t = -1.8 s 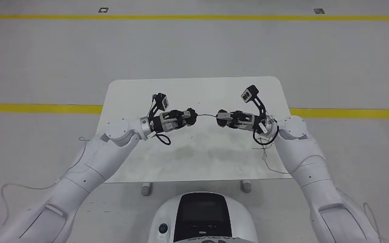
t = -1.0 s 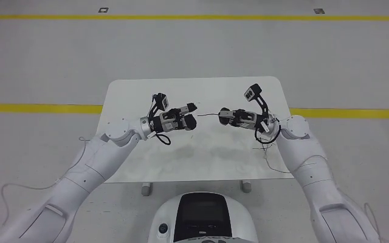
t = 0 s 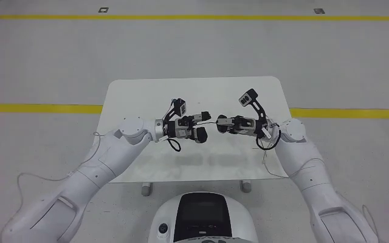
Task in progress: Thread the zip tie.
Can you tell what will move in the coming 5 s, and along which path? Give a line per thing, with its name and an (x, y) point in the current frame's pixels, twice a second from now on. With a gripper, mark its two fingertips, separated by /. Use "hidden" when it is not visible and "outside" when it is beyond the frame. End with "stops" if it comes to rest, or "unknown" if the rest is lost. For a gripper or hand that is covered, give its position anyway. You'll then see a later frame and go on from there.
robot's left gripper: (206, 136)/(208, 115) (207, 133)/(209, 113) (209, 133)/(210, 113) (209, 133)/(209, 114) (211, 129)/(212, 117) (211, 128)/(209, 114) (211, 127)/(211, 118) (211, 125)/(211, 121) (211, 126)/(212, 123) stops

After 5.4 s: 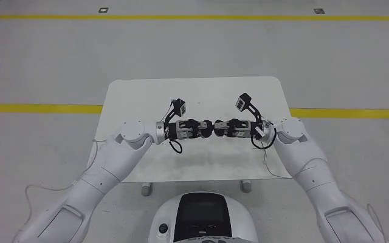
black zip tie: (204, 126) (202, 125) (200, 123) (195, 119) (189, 114) (185, 109) stops
robot's left gripper: (212, 127)/(213, 126) (212, 127)/(213, 127) (207, 120)/(207, 120) (203, 114)/(203, 114) (193, 107)/(193, 107) stops
robot's right gripper: (213, 126)/(212, 126) (214, 124)/(214, 125) (225, 113)/(218, 130) (227, 113)/(218, 130) (227, 113)/(218, 130) (239, 121)/(240, 137) (245, 123)/(253, 140) (255, 132)/(278, 144) (255, 142)/(283, 149) (253, 142)/(284, 144) (250, 144)/(280, 139)

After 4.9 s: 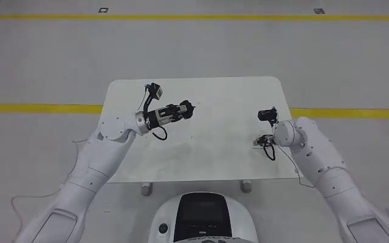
robot's right gripper: (251, 144)/(282, 140) (248, 145)/(277, 137) (249, 147)/(277, 138) (250, 146)/(278, 138) (255, 145)/(273, 139) (259, 143)/(266, 141) (258, 143)/(263, 142) (260, 144)/(262, 143) (260, 144)/(262, 144) (259, 145)/(262, 144) (263, 143)/(263, 143)

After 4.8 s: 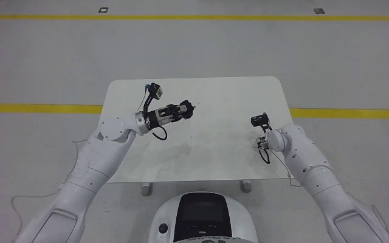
black zip tie: (263, 148) (264, 146) (264, 143) (264, 139) (263, 135) (263, 130) (262, 127) (254, 129) (247, 126) (236, 123) (224, 134)
robot's right gripper: (261, 144)/(262, 143) (264, 143)/(265, 143) (265, 140)/(265, 139) (266, 135)/(266, 135) (266, 134)/(266, 134) (263, 126)/(263, 126) (264, 123)/(264, 123) (249, 127)/(249, 127) (245, 120)/(245, 120) (234, 119)/(235, 119) (222, 131)/(222, 131)

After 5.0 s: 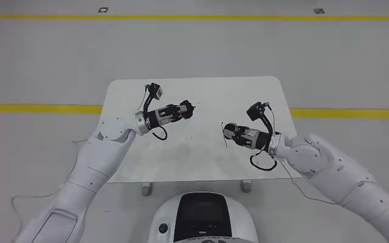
black zip tie: (185, 109) (185, 109) (185, 109) (186, 115) (189, 126) (191, 131) (197, 135) (200, 137) (202, 136) stops
black zip tie: (224, 134) (224, 126) (226, 122) (224, 122) (218, 128) (217, 130) (217, 128) stops
robot's left gripper: (193, 107)/(193, 107) (193, 107)/(193, 107) (193, 107)/(193, 107) (195, 110)/(195, 110) (196, 130)/(196, 130) (200, 132)/(200, 132) (205, 136)/(205, 136) (207, 137)/(207, 136) (211, 136)/(211, 136) stops
robot's right gripper: (222, 131)/(222, 131) (223, 124)/(223, 123) (228, 117)/(228, 116) (224, 119)/(224, 119) (215, 129)/(215, 129) (217, 126)/(217, 126) (217, 127)/(218, 126) (217, 124)/(217, 124) stops

